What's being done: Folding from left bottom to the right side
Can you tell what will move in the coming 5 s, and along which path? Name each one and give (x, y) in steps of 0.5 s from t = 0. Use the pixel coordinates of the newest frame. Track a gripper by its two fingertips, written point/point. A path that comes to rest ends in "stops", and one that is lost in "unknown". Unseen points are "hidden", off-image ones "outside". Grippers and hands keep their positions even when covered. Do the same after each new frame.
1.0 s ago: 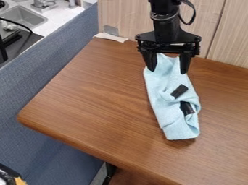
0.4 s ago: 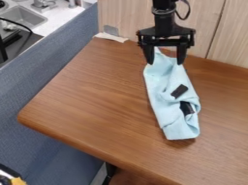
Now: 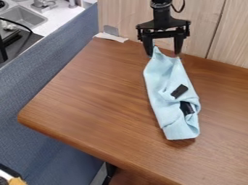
light blue cloth with black tags: (173, 97) (173, 97) (173, 97) (172, 97) (171, 94) (171, 103) (172, 118) (173, 120) stops
black robot gripper: (150, 56)/(177, 54) (151, 58)/(173, 57) (152, 57)/(168, 57) (153, 53)/(162, 53) (154, 44)/(160, 43) (159, 61)/(166, 61) (162, 91)/(169, 94) (164, 111)/(170, 114) (164, 115)/(169, 119) (153, 109)/(171, 120) (152, 100)/(173, 114)

